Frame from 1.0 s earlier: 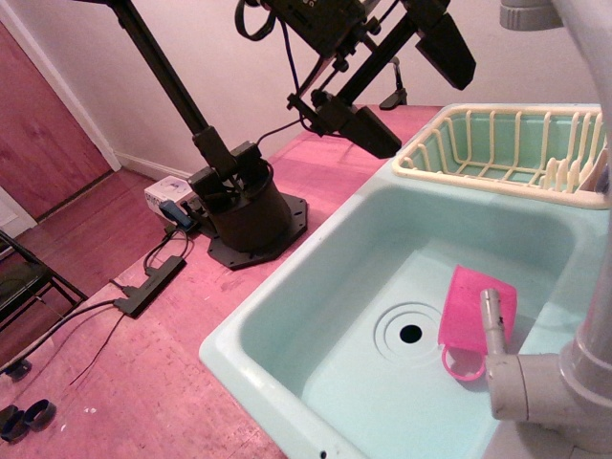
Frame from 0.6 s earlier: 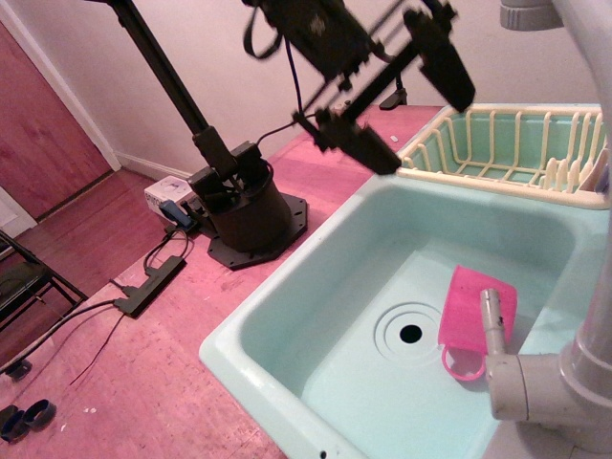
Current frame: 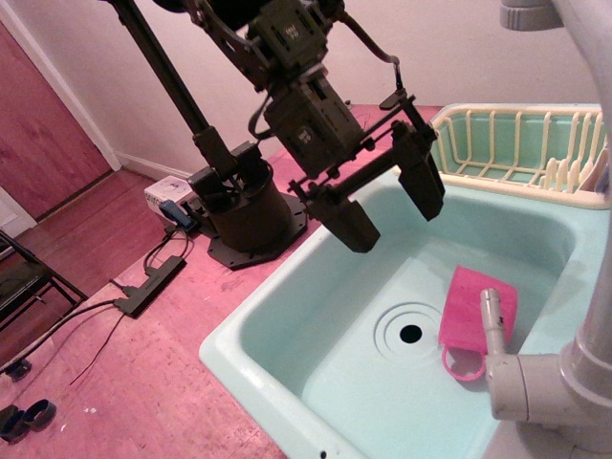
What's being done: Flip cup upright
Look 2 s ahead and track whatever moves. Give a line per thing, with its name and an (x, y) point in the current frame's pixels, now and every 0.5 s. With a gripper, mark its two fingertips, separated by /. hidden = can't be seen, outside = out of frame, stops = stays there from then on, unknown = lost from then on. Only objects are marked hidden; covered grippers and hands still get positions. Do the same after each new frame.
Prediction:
pink plastic cup: (477, 317) (477, 317) (478, 318) (429, 312) (363, 306)
black robot gripper: (368, 246)/(435, 213) (418, 274)/(486, 245) (453, 303)/(513, 280) (431, 299)/(464, 290) (391, 300)/(412, 300)

